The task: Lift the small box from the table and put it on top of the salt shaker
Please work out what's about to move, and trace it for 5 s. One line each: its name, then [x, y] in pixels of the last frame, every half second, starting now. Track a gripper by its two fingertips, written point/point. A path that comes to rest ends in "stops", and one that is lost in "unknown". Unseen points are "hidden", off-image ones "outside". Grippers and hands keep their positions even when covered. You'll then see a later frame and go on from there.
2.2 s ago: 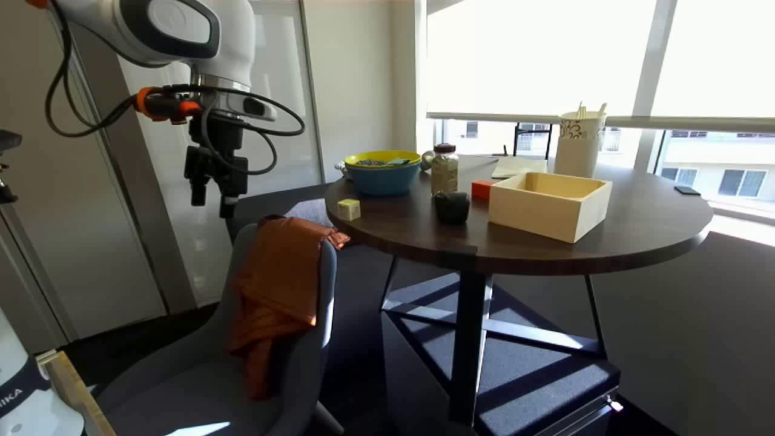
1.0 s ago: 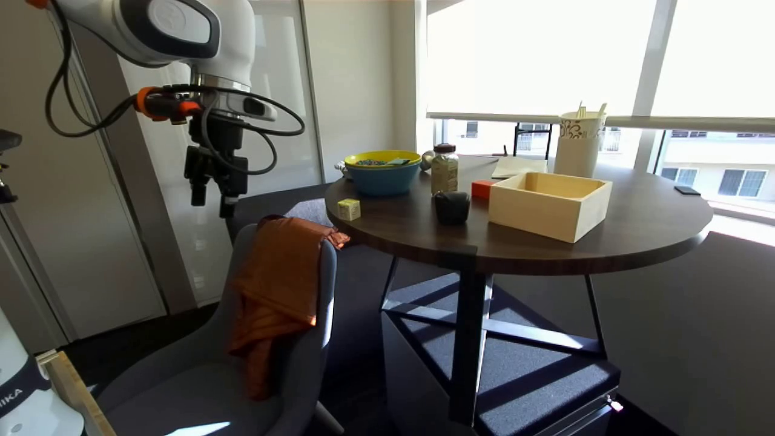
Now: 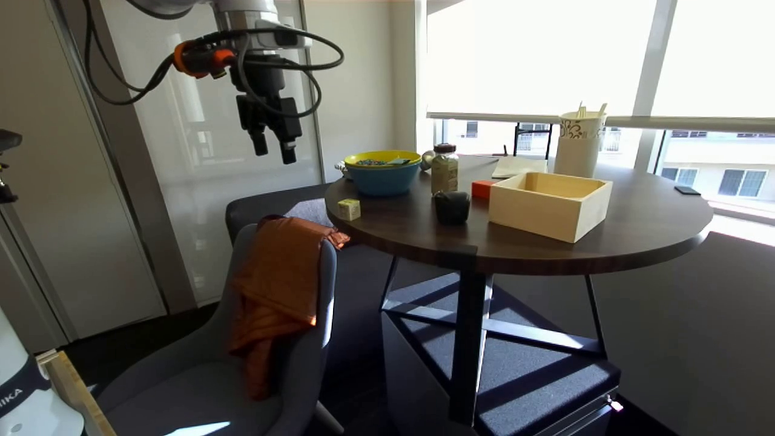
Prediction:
small pale yellow box: [349, 210] [349, 210] [349, 210] [349, 210] [349, 210] [349, 210] [349, 207] [347, 176] [351, 113] [368, 93] [389, 90]
gripper: [288, 163]/[263, 156] [329, 155]/[302, 150] [335, 157]/[307, 152] [359, 180]/[331, 174] [366, 199]/[335, 192] [364, 203]/[336, 198] [358, 210]/[343, 207] [354, 187]/[342, 185] [353, 102]/[343, 101] [376, 94]/[368, 93] [393, 85]/[385, 85]

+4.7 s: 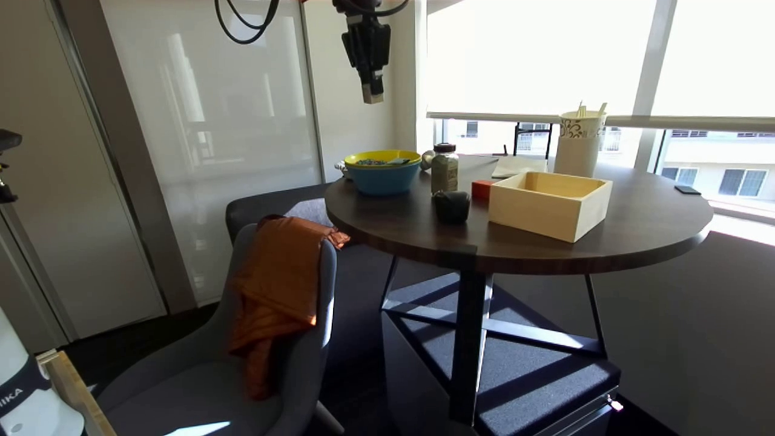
small pale yellow box: [372, 93] [403, 88] [419, 104] [423, 124] [431, 130] [440, 131] stops
gripper: [378, 93]/[371, 92] [409, 86]/[401, 87] [424, 102]/[417, 103] [427, 123]/[420, 123] [437, 130]/[431, 128] [446, 124]/[441, 123] [451, 133]/[446, 132] stops

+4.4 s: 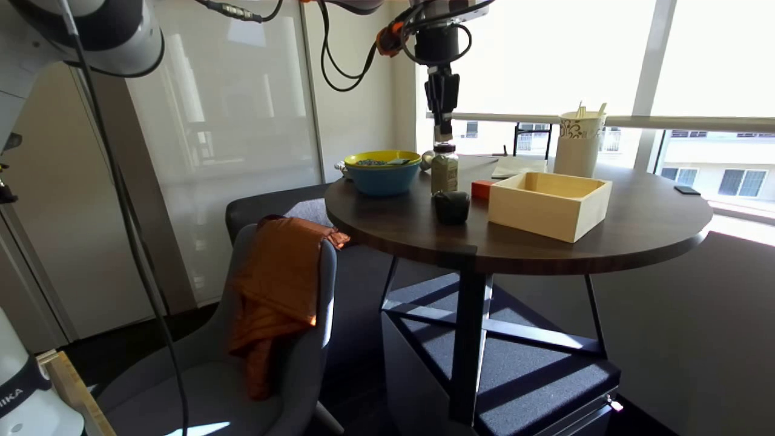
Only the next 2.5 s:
gripper: [446, 133]/[442, 132] [446, 132]/[442, 131] [446, 133]/[441, 132] [447, 136]/[440, 135] [451, 106]/[434, 110] unknown

